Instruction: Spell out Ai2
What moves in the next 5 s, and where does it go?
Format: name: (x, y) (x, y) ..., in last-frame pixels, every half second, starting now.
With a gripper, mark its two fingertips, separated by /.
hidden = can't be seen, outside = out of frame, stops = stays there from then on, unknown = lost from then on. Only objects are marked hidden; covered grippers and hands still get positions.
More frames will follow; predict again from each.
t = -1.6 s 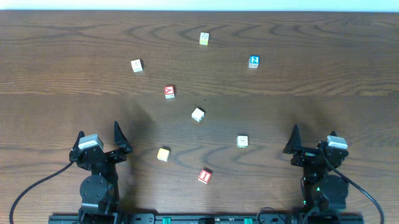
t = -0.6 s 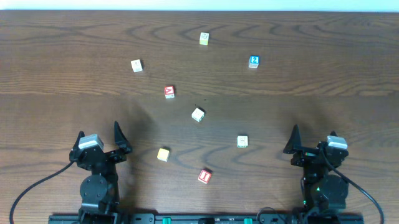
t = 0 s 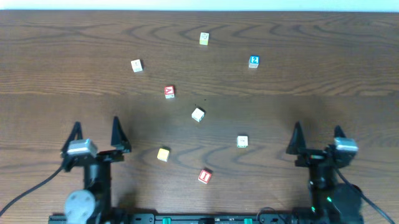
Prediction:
red letter A block: (170, 92) (170, 92) (170, 92) (170, 92) (170, 92) (170, 92) hidden (168, 90) (177, 91) (203, 97) (206, 97)
robot's left gripper: (79, 122)/(115, 118) (64, 99)/(114, 109) (124, 81)/(152, 102) (147, 77)/(166, 92) (152, 68)/(168, 87) (169, 69)/(176, 93) (167, 81)/(173, 101) (167, 86)/(171, 93) (177, 85)/(183, 88) (208, 91)/(214, 94) (202, 89)/(210, 89)
robot's right gripper: (298, 123)/(333, 127) (341, 129)/(387, 138) (296, 100)/(333, 106) (281, 106)/(313, 112) (278, 104)/(310, 111) (281, 104)/(313, 111) stops

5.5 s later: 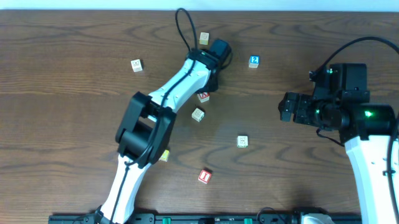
white picture block: (198, 114) (198, 114) (198, 114) (198, 114) (190, 114) (182, 114) (175, 115) (172, 115) (171, 115) (171, 115) hidden
robot's left gripper: (191, 86)/(204, 85) (186, 74)/(204, 78) (119, 86)/(162, 99) (102, 109)/(139, 114) (103, 110)/(138, 113) (105, 110)/(140, 112) (106, 111)/(141, 113) (106, 113)/(141, 115) (101, 114)/(138, 117) (125, 99)/(157, 103) (160, 114)/(189, 127)
robot's right gripper: (281, 106)/(313, 113) (288, 117)/(321, 124) (258, 117)/(290, 120) (233, 109)/(263, 110) (215, 116)/(241, 115) (199, 116)/(224, 114) (175, 111)/(200, 112) (163, 116)/(189, 117) (184, 94)/(212, 93) (239, 92)/(273, 93) (286, 97)/(325, 106)

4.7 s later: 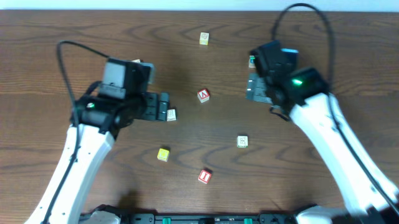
robot's left gripper: (139, 99)/(169, 104) (161, 138)/(188, 155) (165, 171)/(188, 199) (145, 188)/(165, 222) (161, 171)/(182, 202) (185, 160)/(204, 185) (185, 165)/(203, 188) (189, 166)/(211, 185) (194, 170)/(213, 185) (200, 175)/(210, 183) (198, 171)/(206, 176)
robot's right gripper: (260, 87)/(295, 93) (290, 103)/(329, 113) (291, 106)/(330, 116) stops

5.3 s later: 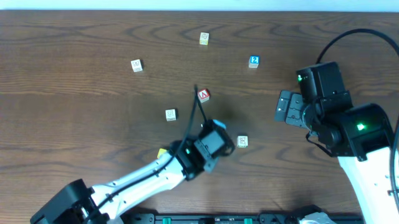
robot's left gripper: (201, 146)/(208, 150) (195, 110)/(202, 112) (214, 89)/(221, 91) (219, 94)/(225, 95) (217, 90)/(224, 91) (204, 89)/(211, 90) (202, 96)/(209, 96) (203, 100)/(210, 101) stops
robot's right gripper: (285, 104)/(324, 113) (286, 102)/(325, 111) (287, 105)/(326, 114) (287, 111)/(327, 121) stops

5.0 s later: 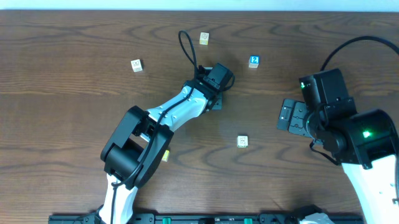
robot's left gripper: (202, 99)/(209, 99) (201, 97)/(212, 98) (202, 90)/(214, 91) (187, 88)/(207, 95) (156, 84)/(183, 91) (145, 96)/(167, 102) (169, 88)/(191, 102) (175, 83)/(198, 95) (181, 88)/(193, 94) (183, 90)/(191, 92) (189, 93)/(196, 94)

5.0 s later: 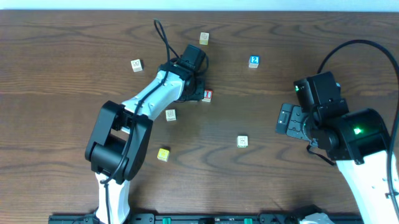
robot's left gripper: (189, 93)/(196, 94) (188, 92)/(201, 92) (172, 86)/(185, 87) (164, 87)/(177, 89) (168, 92)/(179, 94) (176, 94)/(185, 95) (182, 94)/(192, 96) (174, 96)/(185, 97) (122, 68)/(157, 70) (106, 84)/(144, 86) (105, 86)/(144, 88)
robot's right gripper: (287, 119)/(325, 129) (287, 119)/(325, 129) (287, 120)/(325, 130) (287, 120)/(326, 130) (287, 120)/(326, 130) (287, 120)/(326, 130) (287, 120)/(326, 130) (287, 120)/(326, 130) (280, 92)/(316, 101) (253, 56)/(284, 62) (241, 65)/(267, 67)

